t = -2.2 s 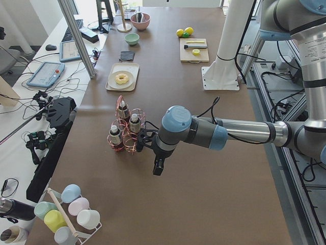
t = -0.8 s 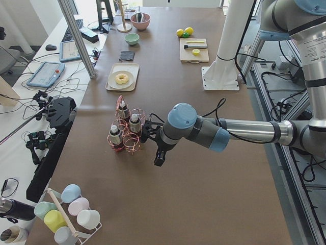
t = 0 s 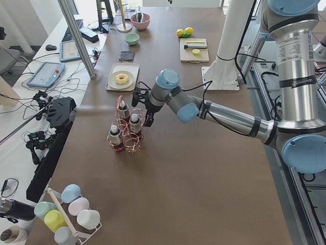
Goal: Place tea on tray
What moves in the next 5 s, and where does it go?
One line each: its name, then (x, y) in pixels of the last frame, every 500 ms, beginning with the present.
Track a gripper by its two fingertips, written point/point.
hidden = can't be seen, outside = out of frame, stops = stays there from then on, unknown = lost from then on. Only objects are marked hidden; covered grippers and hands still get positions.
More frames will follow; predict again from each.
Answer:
tea bottle with white cap: (135, 127) (135, 127) (135, 127) (135, 127) (135, 127) (135, 122) (133, 114) (138, 102) (149, 86) (160, 70) (163, 69)
robot's left gripper: (145, 125)/(147, 110) (138, 118)/(140, 106) (132, 121)/(136, 109) (132, 122)/(136, 112) (133, 121)/(135, 116) (130, 117)/(132, 112) (126, 106)/(128, 101) (135, 97)/(137, 92) (148, 77)/(149, 72) (158, 60)/(158, 56) (162, 56)/(163, 53)

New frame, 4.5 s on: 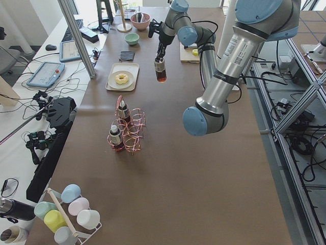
tea bottle with white cap: (160, 70) (163, 69) (165, 69) (167, 68) stops
robot's left gripper: (158, 60)/(158, 56) (162, 56)/(163, 53) (164, 59)/(164, 56) (166, 60)/(166, 57) (166, 60)/(166, 57) (166, 61)/(166, 58) (166, 61)/(166, 58) (166, 61)/(166, 58) (167, 60)/(167, 52) (158, 66)/(160, 58) (146, 78)/(150, 69)
robot's right gripper: (170, 7)/(168, 5) (170, 7)/(168, 5) (170, 7)/(168, 5) (171, 7)/(168, 6) (171, 7)/(169, 6) (171, 7)/(169, 6) (171, 7)/(168, 6) (170, 7)/(168, 6) (167, 6)/(165, 5) (159, 10)/(157, 8) (154, 26)/(152, 24)

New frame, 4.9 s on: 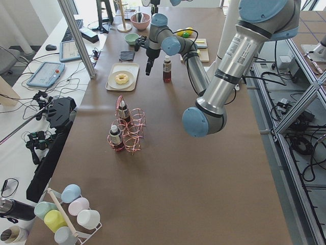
tea bottle with white cap: (167, 71) (167, 71) (167, 71) (167, 71) (167, 71) (167, 71) (162, 67) (153, 59) (137, 56) (128, 57) (127, 57)
robot's left gripper: (148, 75)/(151, 66) (139, 99)/(145, 89) (137, 122)/(144, 109) (141, 131)/(149, 118) (145, 133)/(152, 119) (145, 133)/(152, 119) (145, 134)/(152, 120) (144, 134)/(151, 119) (150, 140)/(157, 125) (152, 142)/(159, 126) (156, 144)/(162, 128)
robot's right gripper: (154, 23)/(152, 21) (157, 37)/(155, 34) (164, 45)/(163, 41) (167, 54)/(167, 49) (165, 60)/(166, 55) (166, 63)/(166, 58) (164, 61)/(164, 58) (153, 50)/(153, 48) (132, 46)/(133, 43) (124, 48)/(124, 46) (123, 49)/(124, 46)

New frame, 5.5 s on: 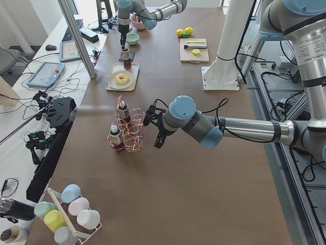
robot's left gripper: (157, 144)/(163, 128) (156, 144)/(163, 128) (156, 143)/(162, 127) (156, 144)/(162, 128) (155, 149)/(161, 133) (151, 165)/(157, 148) (151, 174)/(156, 156) (152, 177)/(157, 158) (154, 181)/(160, 162) (158, 182)/(163, 162) (159, 182)/(163, 163)
robot's right gripper: (123, 50)/(124, 47) (123, 50)/(124, 47) (123, 50)/(124, 47) (121, 46)/(123, 40) (128, 35)/(129, 30) (145, 22)/(144, 17) (158, 10)/(156, 6) (167, 7)/(164, 3) (170, 7)/(167, 3) stops

